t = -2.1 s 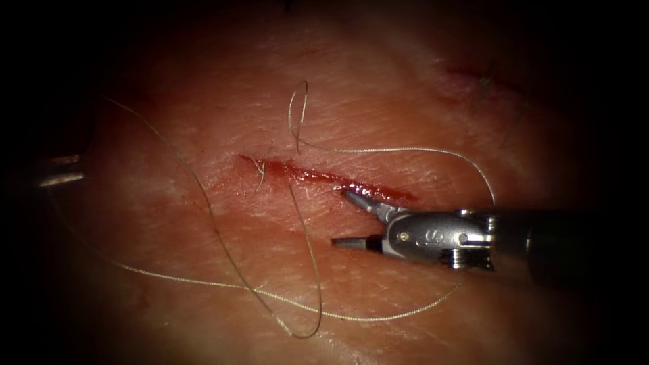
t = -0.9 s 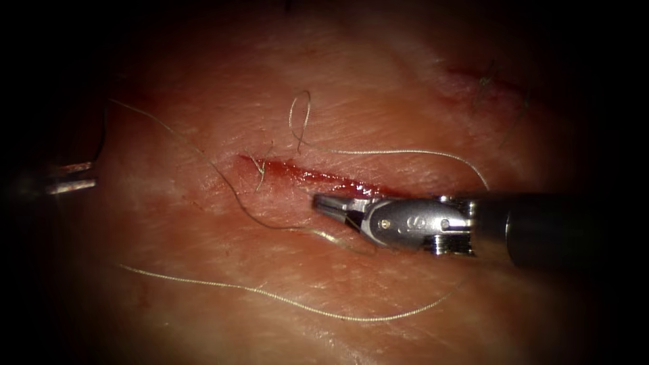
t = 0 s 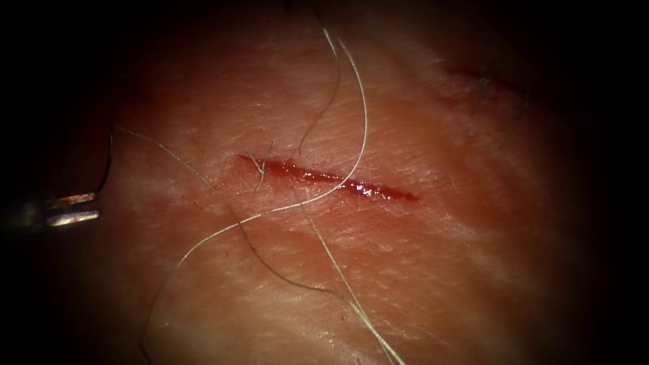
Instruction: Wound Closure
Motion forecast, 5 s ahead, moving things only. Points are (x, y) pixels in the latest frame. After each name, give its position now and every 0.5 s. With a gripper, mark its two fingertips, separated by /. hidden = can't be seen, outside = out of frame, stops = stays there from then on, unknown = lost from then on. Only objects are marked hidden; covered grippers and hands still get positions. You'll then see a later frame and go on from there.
curved suture needle: (107, 163) (77, 148) (53, 150) (62, 181) (86, 233) (138, 286) (175, 294) (170, 293) (169, 290) (165, 284) (121, 247)
thin suture thread: (280, 215) (300, 219) (294, 209) (304, 209) (313, 216) (315, 229) (308, 230) (306, 228) (306, 228) (302, 227) (300, 242)
left gripper: (95, 196)/(99, 214) (58, 179)/(63, 198) (28, 184)/(32, 201) (37, 216)/(39, 234) (59, 268)/(58, 287) (106, 322)/(102, 341) (142, 331)/(138, 350) (137, 328)/(134, 348) (135, 325)/(132, 345) (131, 318)/(128, 338) (89, 278)/(85, 296)
right gripper: outside (460, 348)/(448, 364) (465, 269)/(450, 320) (445, 215)/(431, 265) (424, 176)/(411, 226) (381, 163)/(369, 215) (317, 159)/(306, 207) (297, 156)/(289, 198) (295, 165)/(290, 205) (273, 186)/(271, 194) (394, 256)/(392, 265)

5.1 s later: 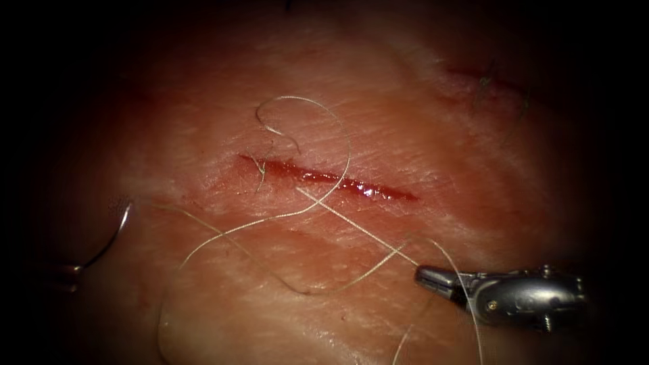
curved suture needle: (112, 239) (71, 219) (67, 219) (76, 226) (93, 227) (116, 225) stops
thin suture thread: (299, 245) (294, 253) (306, 235) (308, 235) (310, 235) (312, 235) (318, 236) (325, 238) (321, 238) (322, 241) (344, 251)
left gripper: (80, 270)/(77, 288) (39, 248)/(37, 267) (33, 247)/(31, 266) (44, 252)/(42, 271) (63, 254)/(60, 272) (87, 254)/(84, 272) stops
right gripper: (419, 270)/(416, 279) (497, 327)/(493, 336) outside (615, 193)/(600, 240) (519, 170)/(506, 219) (360, 131)/(349, 183) (314, 138)/(304, 188) (296, 156)/(288, 205) (312, 188)/(309, 204) (412, 263)/(410, 272) (538, 330)/(535, 338)

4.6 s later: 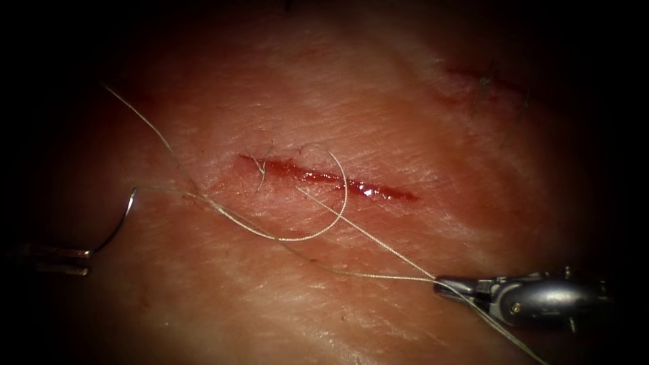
thin suture thread: (322, 241) (350, 253) (350, 262) (346, 265) (345, 266) (345, 266) (343, 266) (339, 266) (336, 266) (331, 266) (324, 267)
right gripper: (436, 280)/(434, 289) (564, 343)/(561, 351) outside outside outside (313, 129)/(298, 176) (322, 158)/(309, 198) (337, 207)/(328, 234) (351, 255)/(346, 270) (371, 264)/(365, 285) (394, 246)/(384, 286)

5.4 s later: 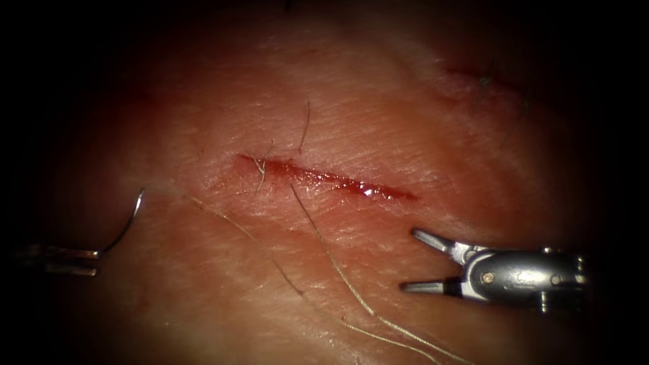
curved suture needle: (128, 225) (143, 226) (141, 245) (112, 303) (115, 301) (114, 311) (128, 335) (136, 341) (136, 341) (136, 341) hidden
thin suture thread: (319, 268) (326, 269) (327, 272) (321, 281) (322, 278) (326, 279) (343, 284) (345, 291) stops
left gripper: (99, 254)/(96, 272) (117, 257)/(114, 274) (115, 275)/(113, 292) (85, 332)/(82, 349) (88, 331)/(85, 348) (85, 336)/(82, 353) outside outside (202, 111)/(201, 209) (310, 189)/(298, 276) (367, 240)/(354, 306)
right gripper: (413, 232)/(400, 287) (363, 134)/(344, 183) (310, 96)/(293, 133) (290, 105)/(287, 113) (298, 73)/(294, 81) (301, 55)/(296, 70) (313, 38)/(296, 80) (342, 68)/(326, 114) (438, 106)/(422, 153) (479, 123)/(462, 168) (491, 132)/(474, 177)

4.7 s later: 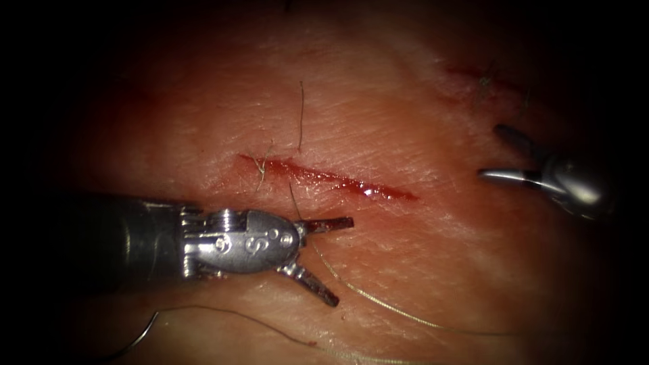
thin suture thread: (345, 291) (349, 293) (354, 295) (355, 285) (351, 276) (350, 281) (350, 285) (350, 286) (350, 285) (350, 281) (350, 268)
left gripper: (353, 221)/(337, 303) (376, 253)/(366, 308) (399, 286)/(394, 313) (373, 282)/(372, 294) (299, 260)/(297, 273) (281, 268)/(277, 281) (282, 276)/(278, 289) (278, 282)/(274, 295) (273, 285)/(264, 305) (270, 278)/(253, 316) (277, 233)/(247, 330)
right gripper: (495, 130)/(479, 174) (488, 133)/(470, 179) (482, 137)/(462, 183) (464, 143)/(445, 191) (384, 157)/(370, 210) (293, 171)/(290, 228) (239, 179)/(243, 236) (199, 185)/(207, 241) (199, 190)/(203, 222) (210, 187)/(210, 196) (223, 159)/(223, 168)

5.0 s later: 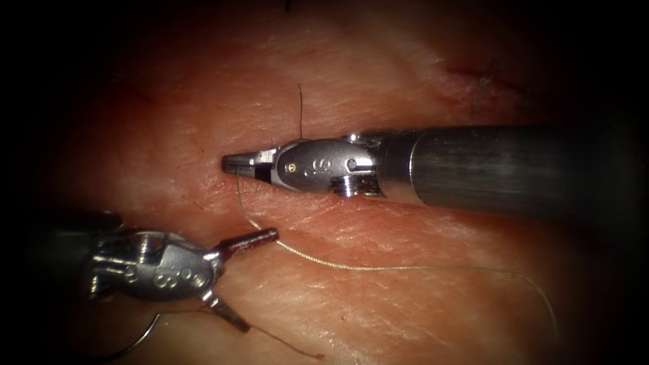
thin suture thread: (350, 268) (347, 264) (345, 262) (346, 264) (347, 272) (347, 284) (332, 275) (330, 275) (336, 266) (346, 250) (358, 232)
left gripper: (277, 233)/(247, 330) (320, 215)/(301, 306) (363, 251)/(349, 312) (378, 255)/(370, 293) (343, 269)/(339, 281) (279, 281)/(278, 293) (225, 267)/(225, 280) (214, 265)/(214, 278) (223, 246)/(223, 260) (244, 191)/(244, 205) (271, 116)/(271, 130)
right gripper: (223, 159)/(223, 168) (212, 159)/(212, 168) (208, 155)/(208, 164) (207, 158)/(207, 167) (225, 171)/(225, 180) (269, 197)/(269, 206) (283, 226)/(283, 235) (304, 223)/(304, 263) (336, 212)/(336, 237) (311, 210)/(311, 220) (250, 211)/(250, 221)

